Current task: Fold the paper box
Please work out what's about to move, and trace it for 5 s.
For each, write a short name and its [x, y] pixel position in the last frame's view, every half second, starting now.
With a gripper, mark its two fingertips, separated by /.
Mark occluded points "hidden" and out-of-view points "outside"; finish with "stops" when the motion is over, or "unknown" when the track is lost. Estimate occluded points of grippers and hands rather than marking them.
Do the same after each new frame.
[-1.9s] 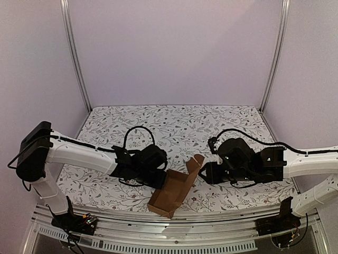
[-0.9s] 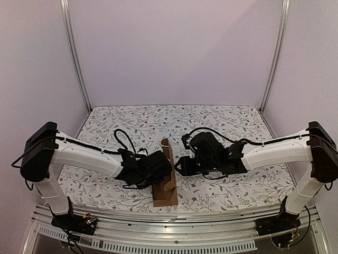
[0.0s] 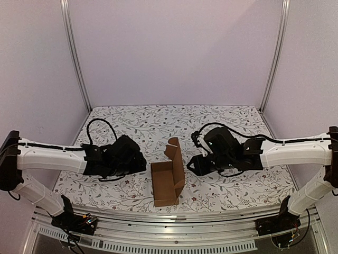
brown cardboard box: [168, 177] [168, 177] [168, 177] [171, 179] [170, 177] [170, 169] [176, 162] [178, 161] stops
robot's left gripper: [131, 166]/[145, 162] [145, 155]/[146, 155] [155, 155]/[155, 155] [153, 164]/[153, 164] [150, 167]/[150, 167] [147, 169]/[147, 169] [152, 175]/[152, 175] [153, 180]/[153, 180] [138, 172]/[146, 172] [132, 159]/[150, 163] [130, 155]/[149, 160]
robot's right gripper: [188, 166]/[194, 164] [200, 190]/[203, 189] [189, 204]/[189, 204] [181, 209]/[181, 209] [181, 205]/[181, 205] [185, 195]/[185, 195] [196, 178]/[196, 178] [201, 176]/[201, 176] [207, 172]/[217, 169] [207, 157]/[218, 151] [207, 159]/[213, 156]

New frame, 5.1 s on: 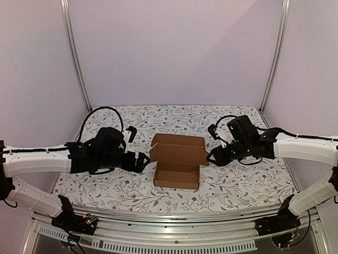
brown cardboard box: [178, 161] [178, 161] [177, 161] [177, 161] [177, 161] [177, 161] [177, 161] [173, 161] [171, 164] [168, 165] [167, 167]
robot's left gripper: [130, 155]/[149, 160] [130, 155]/[149, 160] [134, 151]/[150, 157] [143, 145]/[150, 148] [148, 149]/[152, 150] [149, 149]/[151, 150] [150, 151]/[150, 151] [149, 151]/[149, 151] [147, 156]/[148, 156] [145, 160]/[145, 160] [144, 161]/[144, 161]
robot's right gripper: [207, 159]/[213, 155] [206, 156]/[208, 155] [206, 156]/[206, 156] [206, 157]/[206, 157] [207, 157]/[207, 157] [206, 157]/[207, 157] [206, 157]/[206, 157] [202, 157]/[202, 157] [198, 160]/[198, 160] [193, 160]/[193, 160] [190, 162]/[190, 162]

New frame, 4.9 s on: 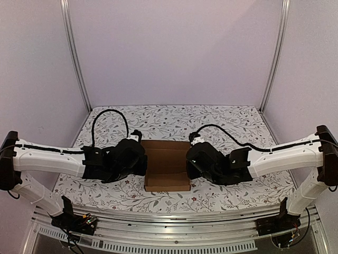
brown cardboard box: [167, 166] [167, 169] [167, 173] [168, 180] [170, 184] [171, 186] [171, 187] [173, 187] [174, 188] [175, 188] [173, 191]
robot's left gripper: [144, 160]/[144, 160] [145, 164]/[145, 164] [146, 170]/[146, 170] [147, 180]/[147, 180] [146, 183]/[146, 183] [148, 187]/[148, 187] [148, 187]/[148, 188] [149, 187]/[149, 187] [151, 187]/[151, 187] [149, 188]/[153, 189] [142, 196]/[159, 202]
robot's right gripper: [190, 161]/[190, 161] [189, 164]/[189, 164] [190, 168]/[190, 168] [191, 174]/[191, 174] [193, 181]/[193, 181] [193, 185]/[197, 184] [191, 186]/[205, 181] [196, 177]/[207, 168] [180, 157]/[183, 155] [175, 169]/[176, 168] [175, 178]/[175, 177]

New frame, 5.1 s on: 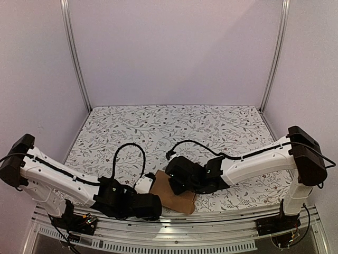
brown cardboard box: [172, 192] [173, 194] [173, 194] [173, 195] [173, 195] [173, 195] [172, 194] [169, 191] [169, 181] stops
robot's left gripper: [140, 199]/[157, 206] [142, 191]/[156, 197] [152, 178]/[154, 179] [158, 182]/[158, 182] [160, 182]/[160, 182] [151, 163]/[153, 163] [150, 169]/[151, 169] [151, 173]/[151, 173] [146, 173]/[146, 173] [137, 173]/[139, 173] [130, 171]/[142, 170]
robot's right gripper: [175, 179]/[175, 179] [175, 180]/[175, 180] [182, 178]/[182, 178] [189, 196]/[189, 196] [188, 196]/[188, 196] [201, 189]/[201, 188] [204, 203]/[204, 203] [196, 192]/[196, 192] [192, 175]/[192, 175] [197, 174]/[201, 172] [189, 166]/[198, 164]

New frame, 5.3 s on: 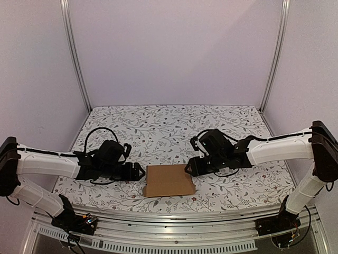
brown cardboard box: [169, 181] [169, 181] [170, 182] [173, 184] [175, 185] [176, 186] [178, 185] [179, 183] [182, 179] [182, 175] [171, 172]
robot's left gripper: [130, 174]/[145, 173] [135, 174]/[150, 172] [138, 176]/[152, 174] [144, 180]/[157, 175] [148, 187]/[158, 178] [153, 187]/[159, 178] [157, 189]/[160, 182] [158, 190]/[160, 182] [161, 181]/[163, 173] [160, 181]/[162, 172] [147, 171]/[148, 163]
robot's right gripper: [186, 170]/[194, 169] [187, 172]/[191, 172] [190, 171]/[190, 171] [193, 172]/[193, 172] [194, 172]/[194, 172] [196, 173]/[196, 173] [196, 173]/[197, 173] [201, 172]/[207, 172] [206, 164]/[215, 159] [205, 171]/[213, 153] [208, 186]/[209, 153]

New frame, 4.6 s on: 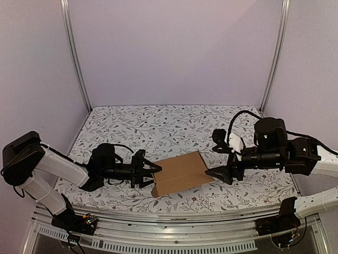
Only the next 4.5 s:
brown cardboard box: [182, 174] [166, 171] [161, 179] [155, 187] [153, 190] [153, 191] [154, 189] [162, 181] [163, 183] [160, 189]
robot's left gripper: [159, 178]/[161, 169] [144, 171]/[145, 164] [136, 181]/[137, 175] [135, 180]/[134, 174] [135, 181]/[133, 176] [135, 182]/[133, 177] [133, 182]/[131, 175] [122, 164]/[127, 162] [119, 163]/[126, 163] [126, 172]/[133, 173]
robot's right gripper: [206, 173]/[212, 151] [209, 187]/[209, 153] [201, 189]/[197, 162] [191, 195]/[182, 182] [182, 194]/[173, 187] [180, 192]/[175, 188] [182, 191]/[177, 185] [187, 192]/[185, 178] [187, 195]/[188, 179] [180, 201]/[182, 188]

